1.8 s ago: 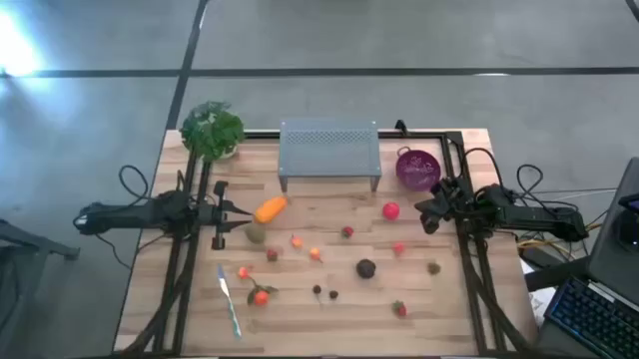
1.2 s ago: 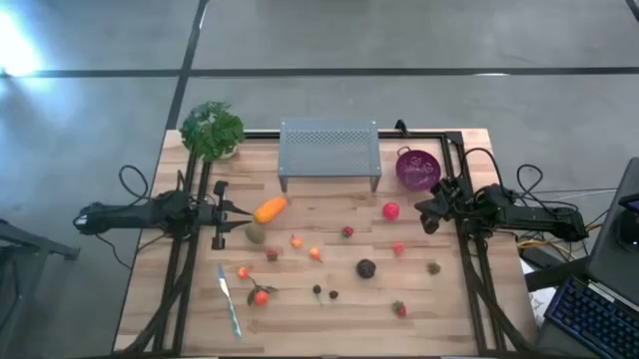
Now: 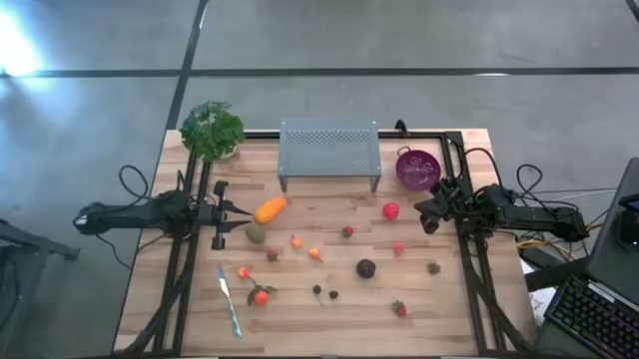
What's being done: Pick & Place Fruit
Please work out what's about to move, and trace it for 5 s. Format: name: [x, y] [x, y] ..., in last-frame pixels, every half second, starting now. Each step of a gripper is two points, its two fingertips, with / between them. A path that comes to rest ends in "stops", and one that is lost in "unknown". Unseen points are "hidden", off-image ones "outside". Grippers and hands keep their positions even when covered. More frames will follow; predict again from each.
robot's right gripper: [414, 206]/[414, 206] [415, 171]/[415, 171] [481, 135]/[481, 135] [434, 144]/[434, 144] [434, 134]/[436, 132] [430, 150]/[440, 143] [425, 148]/[434, 142] [425, 150]/[433, 144] [421, 154]/[428, 150] [414, 153]/[420, 149] [414, 155]/[418, 151]

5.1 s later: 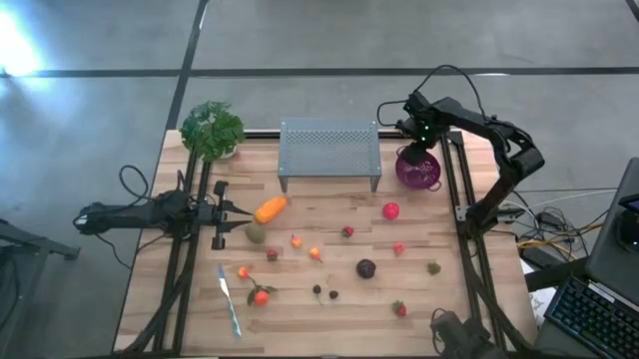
purple colander: [417, 169] [407, 167] [412, 164] [414, 148] [404, 141] [389, 134] [374, 132] [361, 136] stops
robot's right gripper: [415, 155]/[418, 151] [418, 156]/[418, 155] [423, 154]/[423, 154] [429, 132]/[429, 132] [417, 126]/[417, 126] [402, 117]/[402, 117] [382, 116]/[382, 116] [375, 123]/[375, 123] stops

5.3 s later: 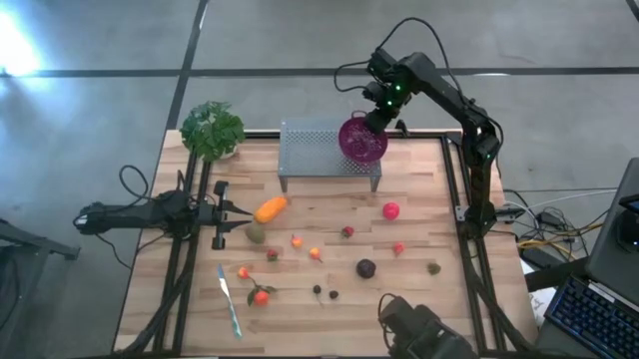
robot's left gripper: [253, 218]/[253, 224] [253, 217]/[253, 224] [253, 217]/[253, 224] [253, 218]/[253, 224] [253, 218]/[253, 224] [253, 217]/[253, 224] [253, 218]/[252, 224] [250, 213]/[249, 220] [239, 204]/[237, 210] [248, 208]/[244, 221] [249, 235]/[244, 245]
robot's right gripper: [376, 127]/[376, 127] [373, 127]/[375, 125] [375, 111]/[378, 106] [396, 107]/[398, 104] [416, 125]/[417, 125] [419, 150]/[419, 150] [410, 184]/[410, 184] [417, 194]/[417, 194] stops

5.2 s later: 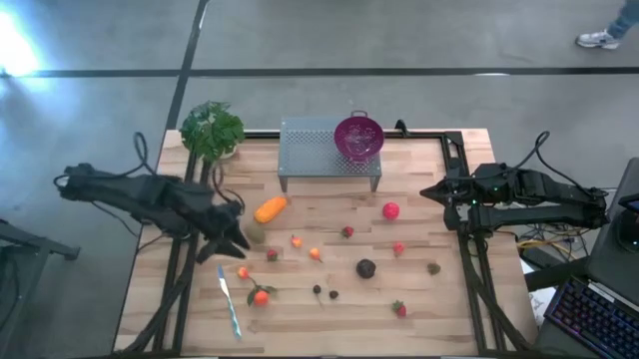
knife with teal handle: [230, 301] [230, 301] [230, 301] [230, 301] [230, 301] [230, 301] [230, 301] [230, 301] [233, 301] [232, 297] [225, 272]
robot's left gripper: [248, 249]/[244, 258] [245, 278]/[247, 282] [238, 300]/[244, 301] [228, 316]/[235, 317] [234, 301]/[240, 303] [223, 314]/[231, 315] [225, 319]/[237, 321] [227, 317]/[237, 319] [230, 317]/[235, 317] [227, 313]/[231, 314] [216, 292]/[220, 293]

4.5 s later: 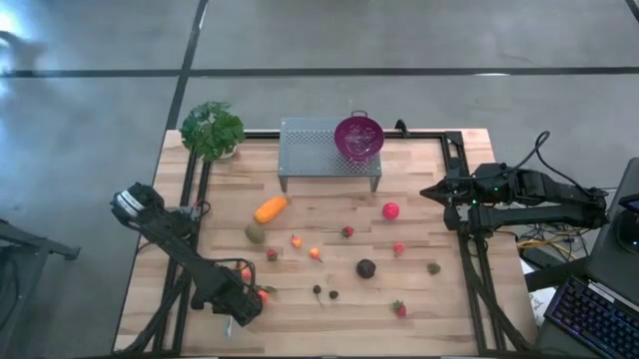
knife with teal handle: [232, 297] [225, 272] [244, 236] [271, 190] [290, 145] [300, 129] [303, 132] [304, 137] [304, 143] [306, 144] [309, 145]
robot's left gripper: [227, 313]/[231, 314] [216, 292]/[220, 293] [246, 254]/[250, 255] [267, 205]/[270, 206] [282, 161]/[285, 163] [295, 137]/[298, 139] [299, 143]/[303, 144] [297, 148]/[301, 148] [299, 154]/[302, 155] stops

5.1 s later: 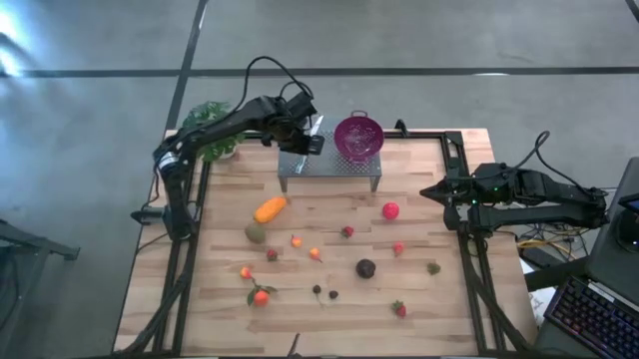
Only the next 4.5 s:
robot's left gripper: [300, 151]/[307, 153] [295, 139]/[301, 142] [304, 154]/[307, 160] [269, 167]/[270, 174] [260, 177]/[262, 183] [256, 184]/[258, 189] stops
robot's right gripper: [419, 194]/[419, 194] [419, 194]/[419, 194] [419, 194]/[419, 194] [419, 194]/[419, 194] [419, 194]/[419, 194] [419, 194]/[419, 194] [419, 194]/[419, 194] [409, 194]/[409, 194] [408, 218]/[408, 218] [408, 238]/[410, 233]

